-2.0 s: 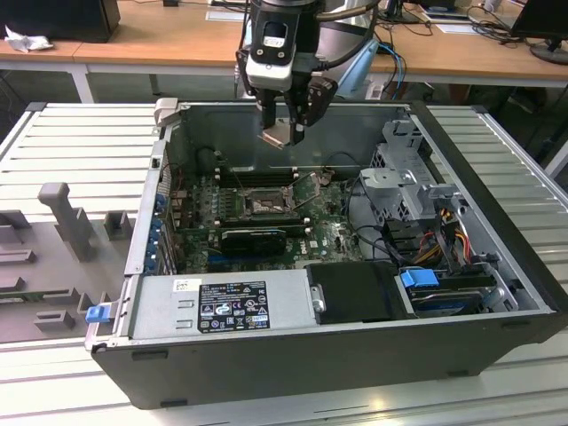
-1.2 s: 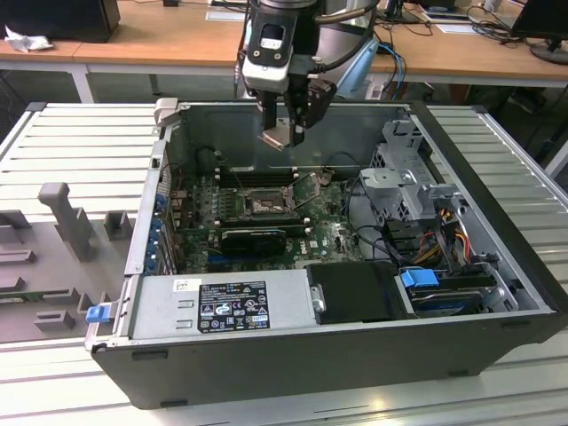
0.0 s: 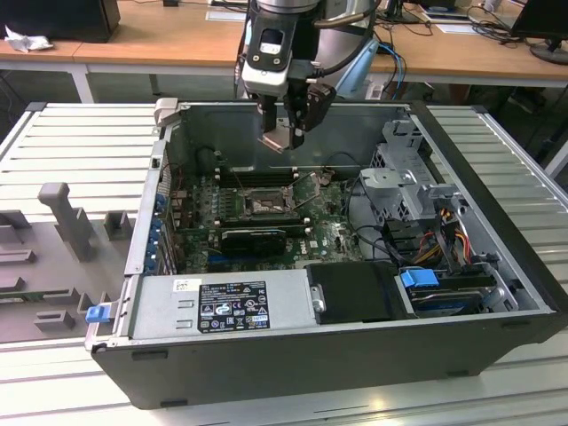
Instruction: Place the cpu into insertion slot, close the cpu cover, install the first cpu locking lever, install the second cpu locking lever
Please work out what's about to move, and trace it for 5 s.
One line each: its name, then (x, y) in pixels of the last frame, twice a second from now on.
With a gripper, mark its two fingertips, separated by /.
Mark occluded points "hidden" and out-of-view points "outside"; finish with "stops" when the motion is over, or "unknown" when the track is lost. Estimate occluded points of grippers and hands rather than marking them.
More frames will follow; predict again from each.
gripper: (294, 147)/(272, 133) (294, 148)/(272, 134) (294, 150)/(272, 136) (294, 150)/(272, 136) (294, 151)/(272, 136) (294, 153)/(274, 137) (293, 154)/(276, 138) (293, 155)/(276, 139) (293, 158)/(276, 141) stops

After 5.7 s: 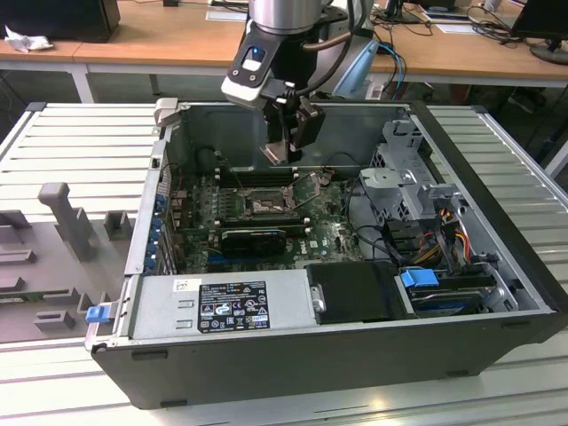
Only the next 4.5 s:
silver square CPU: (281, 151) (281, 151) (281, 152) (281, 153) (281, 154) (281, 157) (281, 159) (281, 160) stops
gripper: (292, 162)/(277, 145) (292, 163)/(277, 145) (292, 163)/(277, 146) (292, 164)/(277, 147) (291, 166)/(278, 148) (291, 168)/(279, 150) (290, 170)/(280, 152) stops

